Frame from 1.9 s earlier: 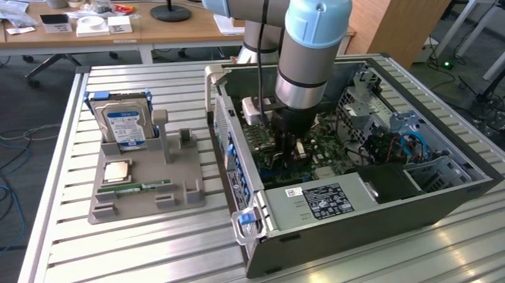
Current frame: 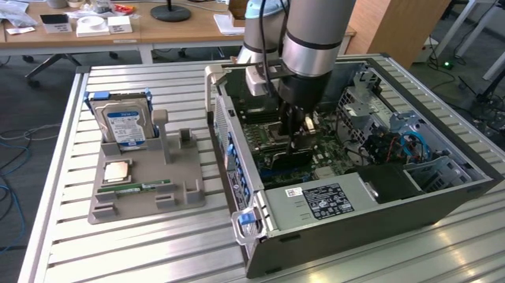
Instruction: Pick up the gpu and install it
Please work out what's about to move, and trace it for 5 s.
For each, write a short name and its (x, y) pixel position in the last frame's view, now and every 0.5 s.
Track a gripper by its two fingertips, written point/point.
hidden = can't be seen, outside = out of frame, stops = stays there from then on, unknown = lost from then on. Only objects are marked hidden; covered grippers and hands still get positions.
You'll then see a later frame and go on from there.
gripper: (284, 134)/(291, 150) (285, 128)/(293, 144) (287, 123)/(294, 139) (288, 117)/(296, 134) (289, 113)/(297, 130) (289, 113)/(297, 129) (289, 113)/(297, 129) (289, 113)/(297, 129) (291, 116)/(296, 127) (292, 120)/(294, 123) (293, 121)/(293, 122)

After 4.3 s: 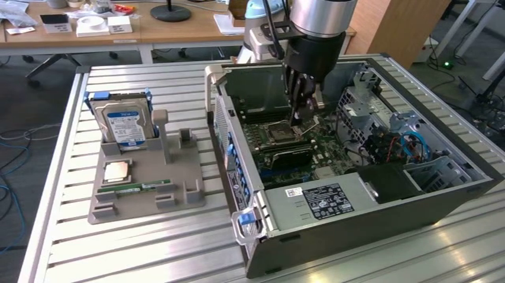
gripper: (292, 119)/(295, 124) (293, 121)/(293, 122) (293, 121)/(293, 122) (293, 121)/(293, 122) (291, 122)/(291, 122) (291, 123)/(291, 123) (292, 126)/(292, 126) (291, 129)/(291, 129) (290, 131)/(290, 132) (289, 134)/(289, 134) (287, 137)/(288, 137)

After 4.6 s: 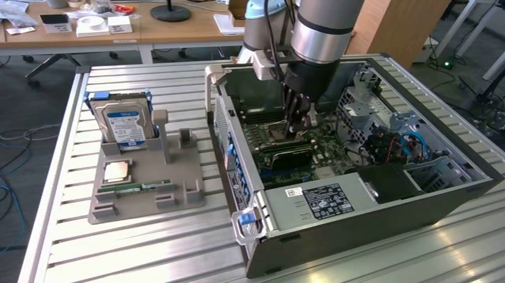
gripper: (288, 135)/(288, 135) (287, 137)/(287, 137) (287, 139)/(287, 139) (287, 139)/(287, 139) (286, 142)/(287, 142) (286, 143)/(286, 143) stops

